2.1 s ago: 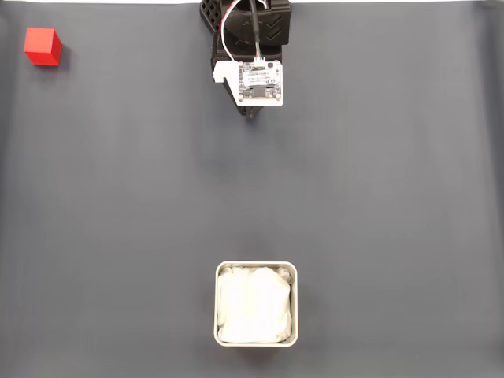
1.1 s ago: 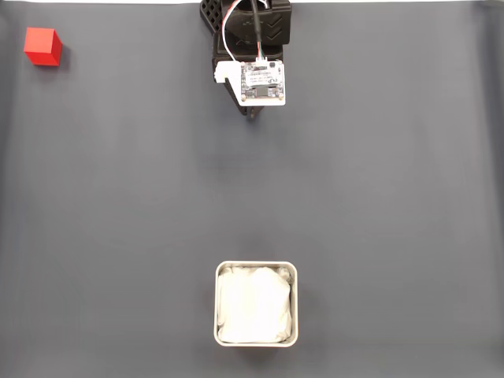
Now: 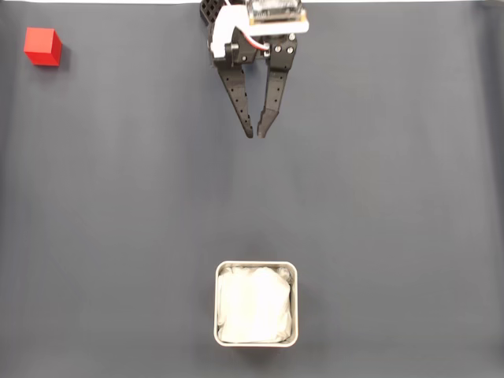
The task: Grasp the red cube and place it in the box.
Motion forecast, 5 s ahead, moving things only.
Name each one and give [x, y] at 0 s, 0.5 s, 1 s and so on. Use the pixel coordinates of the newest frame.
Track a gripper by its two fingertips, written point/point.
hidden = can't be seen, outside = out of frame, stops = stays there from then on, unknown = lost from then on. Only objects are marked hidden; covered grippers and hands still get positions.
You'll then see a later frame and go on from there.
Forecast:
black robot gripper: [250, 136]/[261, 136] [240, 139]/[251, 139] [205, 145]/[216, 149] [168, 139]/[178, 144] [125, 118]/[132, 125] [82, 91]/[87, 99] [56, 58]/[60, 68] [46, 32]/[49, 41] [41, 9]/[43, 17] [36, 2]/[36, 15] [29, 1]/[27, 20]

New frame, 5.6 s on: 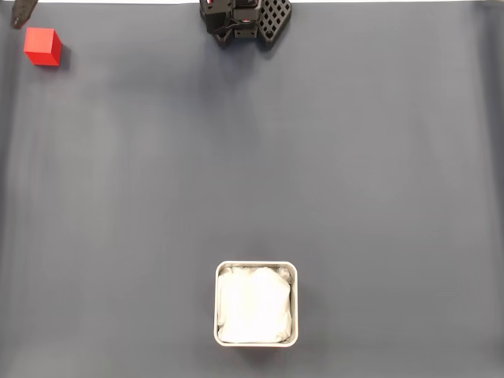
black robot gripper: [21, 0]/[17, 27] [24, 1]/[17, 35] [28, 3]/[19, 42] [36, 9]/[28, 49] [44, 16]/[36, 55] [48, 23]/[40, 62] [48, 29]/[41, 70] [47, 34]/[40, 76] [46, 36]/[38, 78] [45, 37]/[37, 75] [44, 37]/[36, 69]

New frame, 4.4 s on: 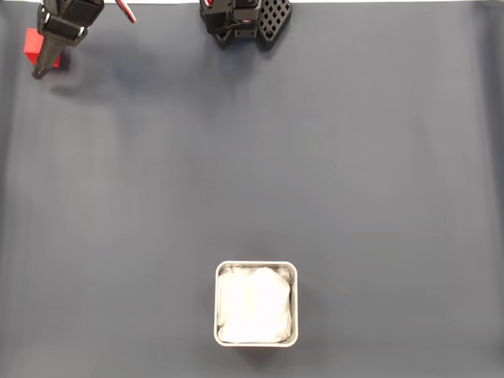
red cube: [43, 48] [42, 48] [41, 47] [35, 49] [26, 52] [19, 64] [14, 104] [27, 143] [63, 169] [107, 189] [151, 209]
black robot gripper: [45, 37]/[37, 76] [44, 37]/[36, 70] [44, 37]/[35, 64] [37, 38]/[30, 64] [28, 40]/[21, 68] [19, 50]/[16, 80] [10, 88]/[15, 121] [18, 126]/[33, 162] [51, 153]/[74, 185] [93, 175]/[124, 203] [134, 198]/[173, 221]

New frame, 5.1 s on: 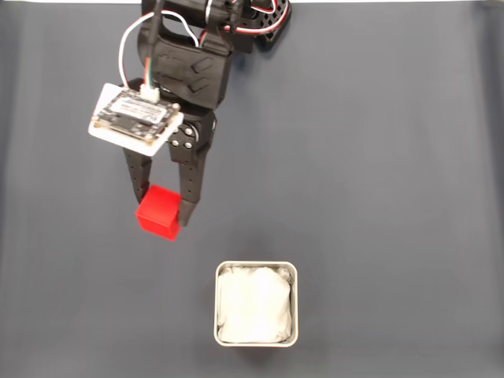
red cube: [160, 213] [189, 237] [217, 261] [235, 274] [248, 285] [254, 293] [256, 296] [258, 301] [263, 315] [249, 307] [249, 307]
black robot gripper: [143, 202]/[183, 224] [170, 230]/[211, 246] [198, 257]/[240, 269] [215, 272]/[258, 282] [228, 284]/[271, 293] [234, 292]/[278, 299] [235, 296]/[280, 303] [236, 297]/[291, 300] [236, 299]/[338, 285] [237, 299]/[341, 285] [243, 292]/[315, 283]

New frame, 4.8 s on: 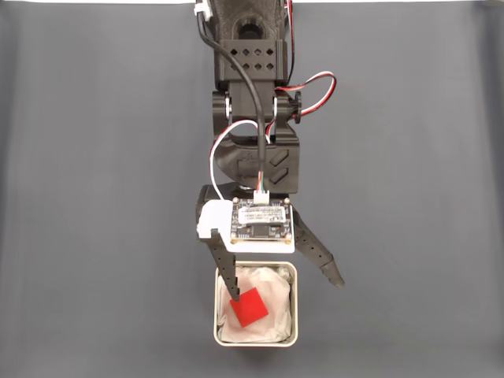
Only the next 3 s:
black robot gripper: [237, 300]/[341, 286] [251, 282]/[286, 280] [263, 207]/[276, 207] [254, 150]/[264, 151] [244, 118]/[251, 121] stops

